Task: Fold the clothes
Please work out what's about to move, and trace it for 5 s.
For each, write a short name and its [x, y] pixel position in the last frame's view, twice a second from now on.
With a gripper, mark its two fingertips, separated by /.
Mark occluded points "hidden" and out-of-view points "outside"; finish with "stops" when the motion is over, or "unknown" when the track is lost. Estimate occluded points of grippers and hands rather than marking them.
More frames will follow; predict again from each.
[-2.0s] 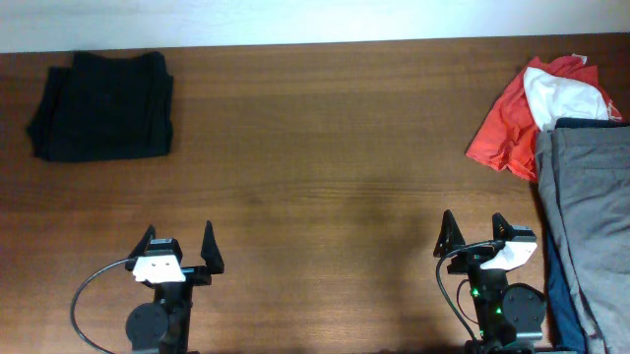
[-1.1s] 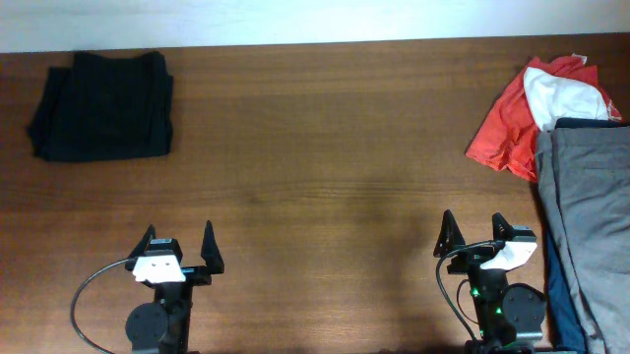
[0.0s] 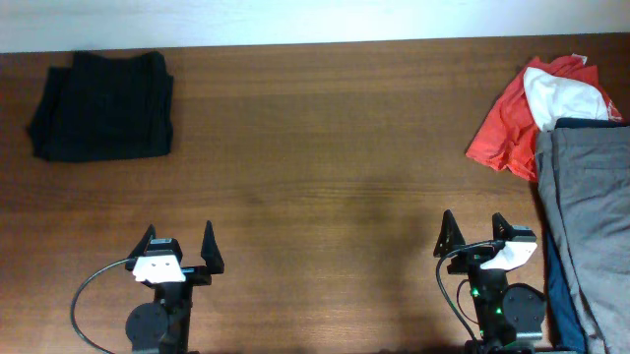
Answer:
grey shorts: [594, 226] [594, 226] [594, 226] [594, 226] [594, 226] [595, 223] [605, 209] [490, 183] [416, 183] [361, 191] [349, 193]
robot's left gripper: [154, 227]/[206, 224] [154, 227]/[206, 224] [154, 227]/[206, 224] [154, 227]/[206, 224] [154, 227]/[206, 224] [154, 227]/[206, 224] [154, 227]/[206, 224] [154, 227]/[206, 224] [154, 227]/[206, 224] [154, 227]/[206, 224] [181, 217]/[230, 225]
robot's right gripper: [448, 212]/[494, 214] [448, 212]/[494, 214] [448, 211]/[494, 214] [439, 202]/[476, 189] [539, 108]/[593, 119] [535, 147]/[570, 151] [570, 142]/[571, 143] [524, 36]/[525, 36] [224, 196]/[260, 174] [453, 154]/[500, 171] [433, 198]/[474, 216]

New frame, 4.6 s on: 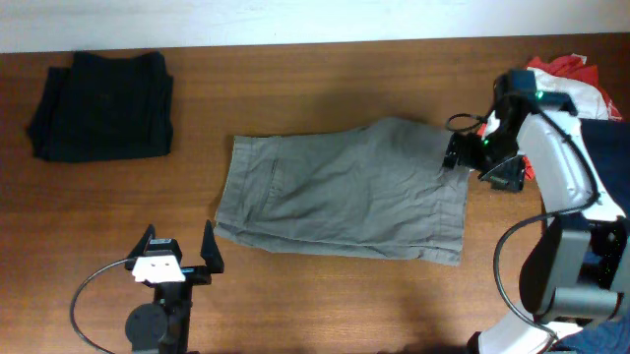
grey shorts: [349, 193] [349, 193] [349, 193] [326, 183] [288, 167] [281, 163] [307, 183] [311, 185] [317, 184] [309, 185] [289, 188]
robot's left gripper: [153, 226]/[206, 223] [183, 200]/[232, 208] [211, 180]/[252, 183] [224, 185]/[224, 185] [151, 203]/[173, 194] [134, 207]/[177, 190] [158, 205]/[199, 188] [162, 186]/[204, 174] [187, 197]/[215, 185] [174, 182]/[175, 182] [217, 152]/[217, 152]
robot's right gripper: [446, 169]/[491, 185] [433, 198]/[474, 216] [432, 197]/[472, 216] [429, 197]/[469, 215] [372, 169]/[409, 173] [379, 187]/[386, 188] [414, 225]/[415, 225] [464, 199]/[505, 222] stops

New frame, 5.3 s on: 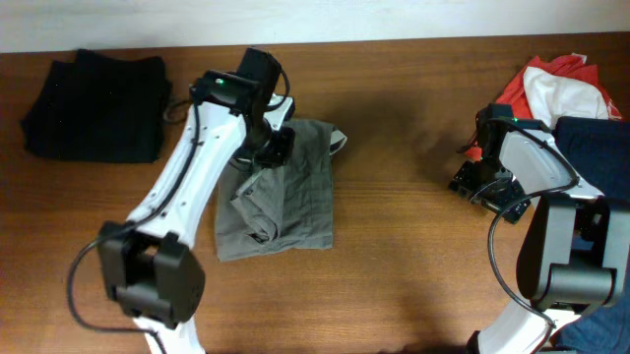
grey shorts: [278, 190] [283, 189] [286, 188] [285, 188] [274, 180] [225, 144] [181, 119] [136, 94] [116, 92] [113, 99] [111, 100]
robot's left gripper: [278, 162]/[279, 162] [265, 160]/[298, 164] [324, 219]/[336, 223] [244, 149]/[288, 152] [228, 195]/[251, 189] [186, 120]/[186, 120] [120, 63]/[120, 63] [73, 62]/[73, 62] [7, 88]/[58, 75] [60, 139]/[60, 139] [150, 129]/[156, 127]

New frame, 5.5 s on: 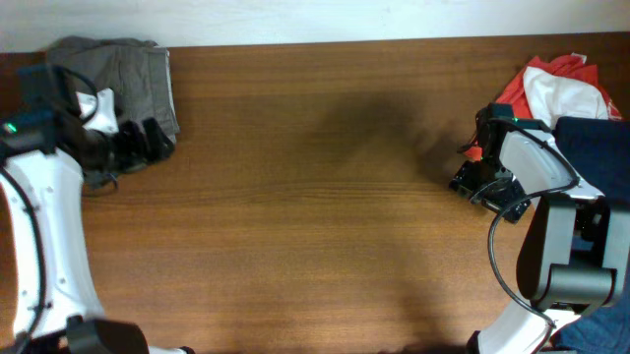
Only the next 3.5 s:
robot's left gripper: [127, 166]/[174, 146] [181, 245]/[233, 247] [164, 217]/[220, 225] [156, 225]/[210, 225] stops
robot's right gripper: [465, 197]/[505, 220] [465, 195]/[506, 219] [465, 195]/[506, 219] [465, 195]/[506, 219] [446, 167]/[491, 190] [452, 200]/[500, 208] [455, 212]/[505, 214] [454, 212]/[505, 214]

